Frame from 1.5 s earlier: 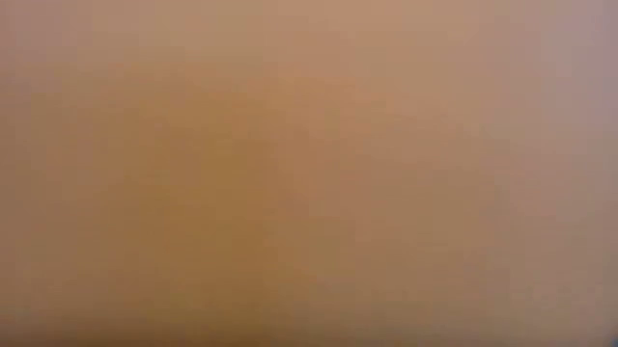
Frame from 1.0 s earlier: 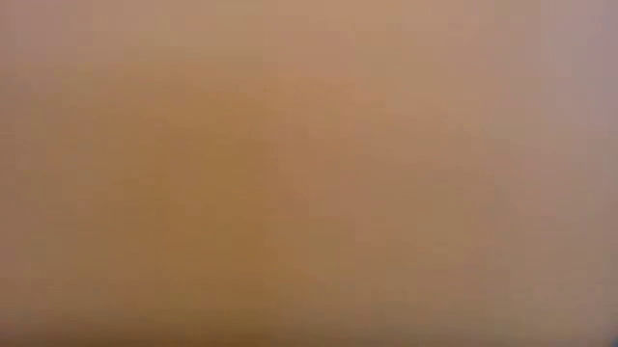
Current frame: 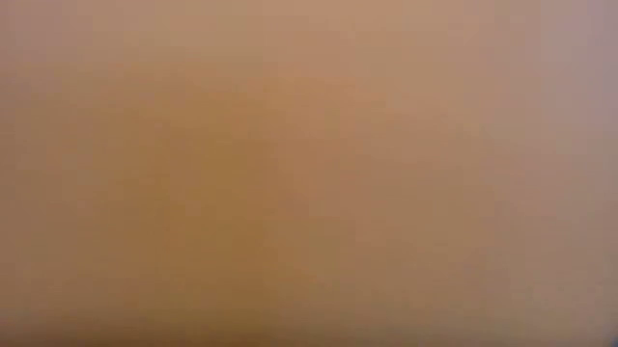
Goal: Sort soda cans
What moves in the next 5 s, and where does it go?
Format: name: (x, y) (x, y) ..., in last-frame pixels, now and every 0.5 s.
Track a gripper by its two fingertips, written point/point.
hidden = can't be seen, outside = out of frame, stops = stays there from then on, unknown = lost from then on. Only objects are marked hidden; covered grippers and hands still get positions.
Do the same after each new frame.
yellow plastic basket: (309, 173) (309, 173) (309, 173) (308, 173) (307, 172) (273, 149) (263, 140) stops
right gripper: outside outside outside outside outside (473, 166)/(468, 159) (476, 166)/(470, 160) (517, 138)/(504, 135) outside outside outside

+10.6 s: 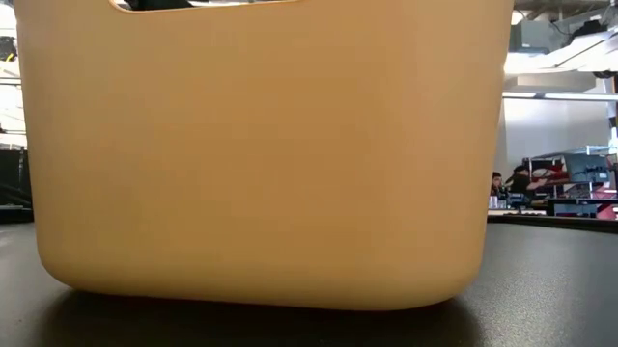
red Coca-Cola can: hidden hidden hidden hidden (550, 48) (251, 8) hidden hidden hidden hidden hidden

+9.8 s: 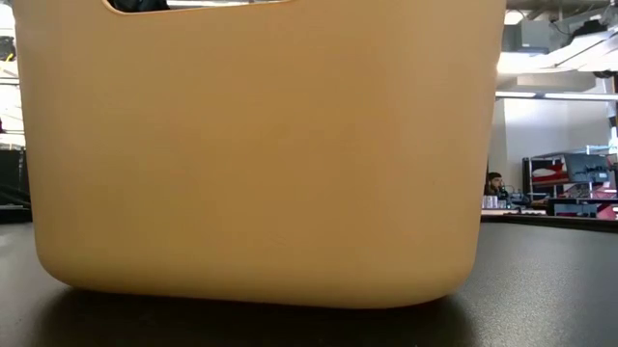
yellow plastic basket: (259, 140) (259, 140) (259, 140) (259, 140) (259, 140) (326, 141) (454, 137) (488, 137) stops
left gripper: outside outside outside outside (106, 173)/(111, 170) (179, 178)/(183, 174) (285, 191)/(288, 187) (307, 170)/(309, 166) (258, 128)/(261, 122) (229, 115)/(233, 110) (222, 119)/(226, 113)
right gripper: outside outside outside outside (531, 77)/(524, 70) (546, 125)/(539, 118) outside (502, 120)/(492, 116) (468, 127)/(458, 123) (457, 136)/(447, 131) (466, 147)/(457, 142)

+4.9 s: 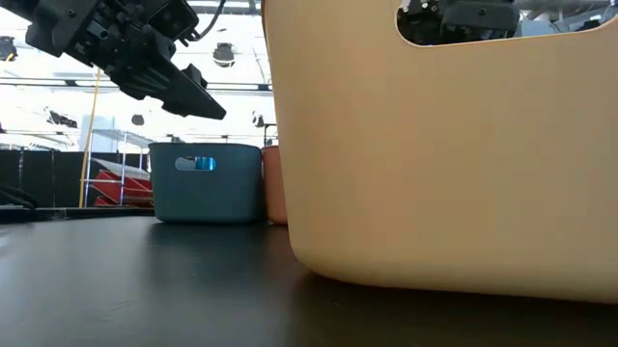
yellow plastic basket: (488, 137) (485, 136) (514, 152) (503, 173) (492, 179) (492, 179) (492, 179) (472, 181) (451, 182) (434, 183) (428, 184)
red Coca-Cola can: hidden hidden (497, 160) (439, 174) (435, 178) (435, 178) (435, 178) (436, 180) (437, 182) (434, 184) (430, 185)
left gripper: (222, 119)/(226, 113) (222, 120)/(226, 114) (217, 125)/(222, 120) (212, 134)/(217, 128) (220, 137)/(225, 132) (217, 145)/(223, 140) (224, 141)/(230, 137) (224, 143)/(230, 139) stops
right gripper: (463, 145)/(454, 140) (475, 154)/(467, 152) (465, 157)/(459, 155) (436, 164)/(431, 162) (421, 164)/(415, 162) (407, 147)/(402, 146) (408, 151)/(402, 147) (406, 158)/(400, 155) (404, 165)/(398, 162) (401, 170)/(395, 168) (397, 171)/(391, 169)

